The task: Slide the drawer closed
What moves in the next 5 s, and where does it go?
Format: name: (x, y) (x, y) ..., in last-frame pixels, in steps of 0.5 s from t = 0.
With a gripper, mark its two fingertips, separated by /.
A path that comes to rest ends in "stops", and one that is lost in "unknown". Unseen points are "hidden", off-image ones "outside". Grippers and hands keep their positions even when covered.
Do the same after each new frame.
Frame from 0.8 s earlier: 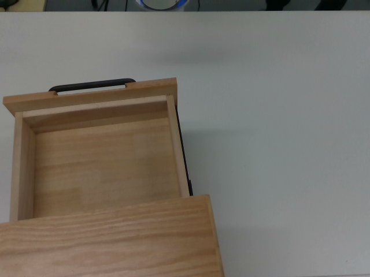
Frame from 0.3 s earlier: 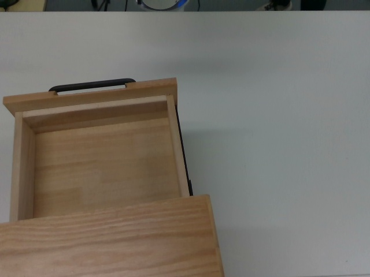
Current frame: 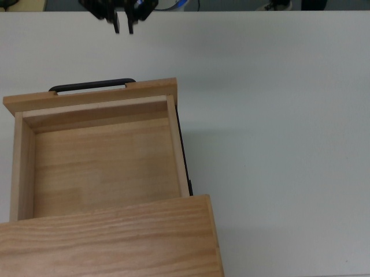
wooden drawer with black handle: (98, 155) (99, 161) (101, 197) (104, 254) (105, 269) stops
gripper: (118, 30)/(132, 30) (121, 83)/(121, 83) (121, 113)/(121, 113) (121, 177)/(122, 177) (119, 194)/(119, 194) (116, 135)/(117, 135) (117, 57)/(117, 57) (98, 28)/(125, 31) (88, 21)/(138, 23) (90, 14)/(139, 16) outside/(140, 2)

